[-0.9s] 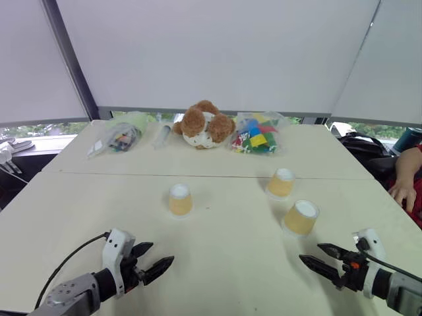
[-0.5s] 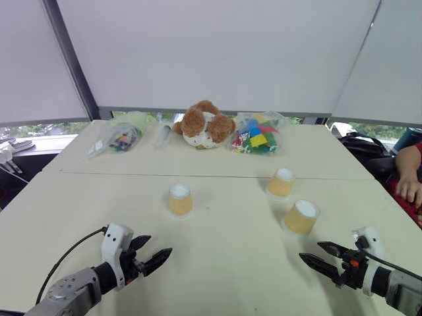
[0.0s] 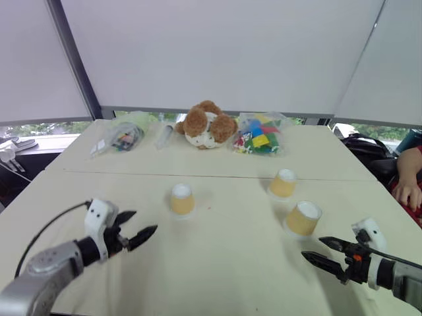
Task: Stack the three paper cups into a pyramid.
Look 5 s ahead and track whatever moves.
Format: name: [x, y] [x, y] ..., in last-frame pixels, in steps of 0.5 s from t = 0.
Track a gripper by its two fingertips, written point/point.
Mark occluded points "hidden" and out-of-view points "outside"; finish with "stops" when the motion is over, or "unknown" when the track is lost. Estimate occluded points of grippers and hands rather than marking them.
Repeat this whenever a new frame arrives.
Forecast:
yellow paper cup: [304, 221] [304, 221] [304, 221] [304, 221] [304, 221] [248, 218] [246, 220] stops
yellow paper cup: [284, 185] [284, 185] [284, 185] [284, 185] [284, 185] [284, 185] [284, 185] [284, 185] [284, 185] [285, 185] [276, 216]
left gripper: [136, 211]/[158, 226] [161, 187]/[178, 205] [177, 201]/[190, 226] [187, 213]/[198, 243] [183, 219]/[194, 248] [180, 221]/[191, 250] [178, 220]/[190, 249] [185, 208]/[198, 236] [187, 204]/[200, 232] [183, 207]/[195, 235] [183, 209]/[194, 236]
right gripper: [318, 238]/[301, 252] [310, 223]/[293, 241] [321, 213]/[302, 225] [325, 211]/[304, 219] [319, 209]/[300, 216] [258, 202]/[243, 217] [261, 182]/[248, 198] [284, 167]/[266, 177] [292, 170]/[274, 177] [293, 169]/[277, 182] [279, 196]/[268, 215]

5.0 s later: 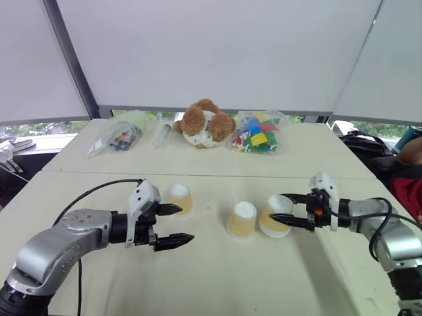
yellow paper cup: [276, 216] [270, 223] [272, 225] [276, 227] stops
yellow paper cup: [183, 201] [183, 201] [183, 201] [183, 201] [183, 201] [185, 201] [229, 173] [250, 180] [267, 195] [272, 200] [270, 200]
left gripper: [183, 209]/[194, 236] [183, 209]/[195, 237] [174, 203]/[187, 228] [157, 182]/[173, 201] [180, 180]/[193, 199] [190, 183]/[198, 196] [234, 150]/[241, 166] [259, 156]/[263, 176] [279, 172]/[280, 195] [274, 150]/[276, 174] [236, 107]/[243, 128]
right gripper: [279, 196]/[268, 215] [272, 201]/[262, 223] [276, 182]/[268, 205] [295, 184]/[286, 205] [288, 194]/[282, 219] [289, 205]/[282, 229] [308, 198]/[297, 220] [312, 203]/[298, 225] [312, 211]/[297, 234] [313, 212]/[296, 234] [316, 204]/[298, 223]

